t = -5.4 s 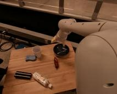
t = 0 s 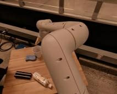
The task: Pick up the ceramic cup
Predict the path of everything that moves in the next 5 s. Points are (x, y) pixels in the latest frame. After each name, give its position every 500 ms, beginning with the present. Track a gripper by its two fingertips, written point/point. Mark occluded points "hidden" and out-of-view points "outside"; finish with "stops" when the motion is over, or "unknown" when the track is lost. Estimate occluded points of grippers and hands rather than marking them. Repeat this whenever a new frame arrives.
translucent white cup: (37, 52) (37, 52) (37, 52) (37, 52) (37, 52) (37, 52) (37, 51) (36, 49) (33, 48) (32, 47) (31, 47)
robot's right gripper: (36, 45)/(47, 47) (35, 47)/(46, 48) (35, 47)/(46, 48) (36, 47)/(47, 49) (38, 49)/(48, 51) (36, 50)/(46, 52) (38, 51)/(43, 52) (39, 50)/(40, 51) (38, 49)/(39, 49) (36, 48)/(38, 49) (33, 48)/(39, 49)

